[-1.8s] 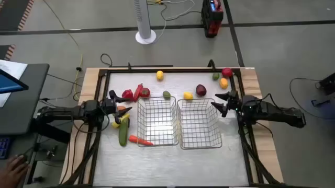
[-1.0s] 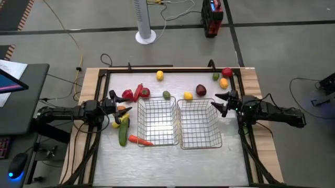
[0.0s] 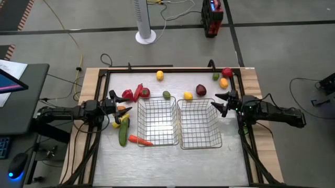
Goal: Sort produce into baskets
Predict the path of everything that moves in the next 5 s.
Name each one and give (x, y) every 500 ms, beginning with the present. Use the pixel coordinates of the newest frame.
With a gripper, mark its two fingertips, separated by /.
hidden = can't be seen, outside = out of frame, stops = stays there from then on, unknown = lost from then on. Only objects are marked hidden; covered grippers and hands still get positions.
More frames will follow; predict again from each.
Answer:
dark red apple: (201, 90) (201, 90) (201, 90) (201, 90) (201, 90) (201, 90) (201, 90) (201, 90) (201, 90) (201, 85) (199, 101)
robot's left gripper: (131, 100)/(132, 107) (131, 100)/(132, 107) (131, 100)/(132, 107) (127, 97)/(128, 103) (120, 90)/(121, 97) (132, 87)/(133, 94) (135, 78)/(138, 86) (129, 79)/(133, 87) stops
robot's right gripper: (211, 102)/(215, 95) (211, 102)/(215, 95) (211, 102)/(215, 95) (211, 102)/(215, 95) (214, 94)/(219, 87) (207, 86)/(215, 78) (199, 84)/(207, 77) (199, 90)/(207, 82) (199, 95)/(207, 87) (199, 90)/(206, 83) (199, 106)/(203, 97)

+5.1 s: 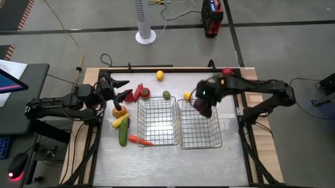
dark red apple: (199, 105) (187, 122) (191, 125) (194, 127) stops
robot's right gripper: (199, 112)/(203, 101) (195, 109)/(200, 97) (190, 94)/(197, 85) (186, 98)/(192, 88) (185, 99)/(191, 90) (185, 95)/(191, 86) (184, 95)/(190, 87) (185, 98)/(192, 89) (184, 96)/(191, 88) (186, 101)/(193, 93) (191, 100)/(196, 93)

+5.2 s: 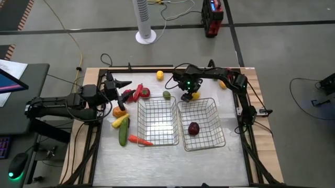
yellow lemon: (195, 96) (194, 86) (195, 93) (200, 110) (190, 117) stops
orange oval fruit: (224, 83) (224, 83) (224, 83) hidden (224, 83) (224, 83) (223, 84) (221, 83) (217, 85) (206, 96) (201, 100)
robot's right gripper: (191, 100)/(196, 93) (190, 91)/(195, 84) (189, 97)/(193, 89) (196, 111)/(201, 100) (203, 90)/(211, 80) (218, 83)/(228, 77) (217, 87)/(227, 81) (220, 88)/(227, 83) (207, 86)/(213, 81) (199, 105)/(204, 97) (199, 104)/(203, 96)

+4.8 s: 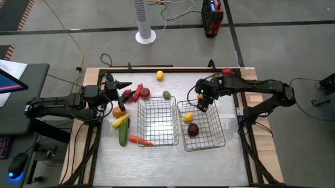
orange oval fruit: (201, 97) (202, 106) (205, 127) (205, 132) stops
green lime: (216, 76) (216, 76) (216, 76) hidden (216, 76) (216, 76) (216, 76) (215, 77) (210, 81) (204, 99) (199, 116)
robot's right gripper: (199, 102)/(203, 94) (199, 109)/(203, 101) (195, 119)/(199, 111) (196, 105)/(200, 97) (205, 80)/(212, 74) (210, 77)/(218, 73) (213, 77)/(222, 74) (211, 80)/(218, 77) (207, 85)/(213, 81) (202, 105)/(205, 98) (200, 115)/(204, 106)

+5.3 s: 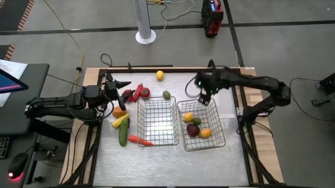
red tomato: hidden (227, 73) (227, 73) (227, 73) (227, 73) (227, 73) (227, 77) (207, 91) (199, 119) (201, 121) (203, 123)
robot's left gripper: (131, 82)/(135, 90) (131, 82)/(135, 89) (131, 82)/(135, 90) (131, 82)/(135, 90) (131, 83)/(135, 90) (131, 83)/(135, 90) (131, 83)/(135, 90) (131, 83)/(135, 90) (134, 85)/(137, 92) (134, 88)/(139, 94) (124, 90)/(129, 95)
robot's right gripper: (203, 97)/(208, 88) (214, 80)/(223, 73) (216, 71)/(226, 65) (219, 74)/(230, 68) (220, 74)/(231, 68) (222, 75)/(231, 69) (222, 81)/(229, 75) (203, 94)/(209, 87) (197, 120)/(202, 108) (200, 117)/(204, 104) (196, 117)/(200, 103)

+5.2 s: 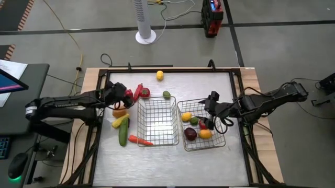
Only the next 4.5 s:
red bell pepper: (128, 96) (128, 96) hidden hidden hidden (152, 115) (160, 114) stops
green cucumber: (124, 132) (124, 132) (124, 132) (124, 132) (124, 132) (124, 132) (124, 132) (124, 132) (125, 125) (126, 117)
robot's left gripper: (125, 88)/(131, 94) (128, 88)/(135, 95) (127, 92)/(133, 98) (126, 79)/(132, 85) (150, 95)/(152, 102) (149, 106)/(154, 116) (122, 125)/(130, 131) (121, 129)/(128, 134) (122, 131)/(128, 135) (120, 119)/(126, 122)
robot's right gripper: (195, 117)/(199, 102) (194, 115)/(197, 101) (193, 116)/(197, 102) (191, 108)/(195, 94) (192, 98)/(197, 84) (195, 99)/(198, 85) (194, 99)/(197, 84) (194, 103)/(197, 88) stops

